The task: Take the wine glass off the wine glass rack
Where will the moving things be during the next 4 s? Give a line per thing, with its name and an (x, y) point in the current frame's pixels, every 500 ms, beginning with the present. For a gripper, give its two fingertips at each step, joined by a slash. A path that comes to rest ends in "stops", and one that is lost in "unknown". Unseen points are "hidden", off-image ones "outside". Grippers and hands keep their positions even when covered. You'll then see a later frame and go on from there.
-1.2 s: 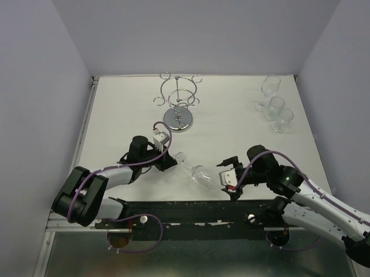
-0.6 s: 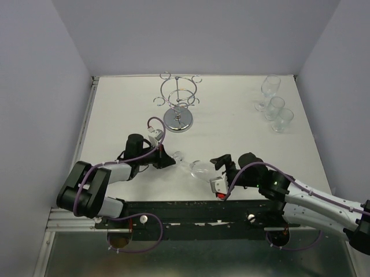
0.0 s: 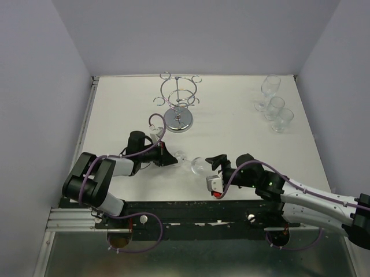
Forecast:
clear wine glass: (198, 165) (206, 161) (222, 141) (230, 118) (236, 107) (242, 95) (245, 91) stops
robot's left gripper: (178, 161)/(178, 161) (175, 156)/(179, 157) (163, 149)/(168, 150) (156, 140)/(162, 140) (154, 143)/(160, 143) (154, 144)/(159, 144) (154, 144)/(159, 144) (150, 137)/(156, 137) (131, 118)/(145, 122)
robot's right gripper: (207, 176)/(205, 159) (207, 173)/(206, 155) (218, 145)/(223, 129) (232, 99)/(243, 90) (243, 79)/(255, 73) (242, 83)/(254, 80) (244, 78)/(259, 75) (245, 73)/(260, 69) (254, 103)/(273, 100)

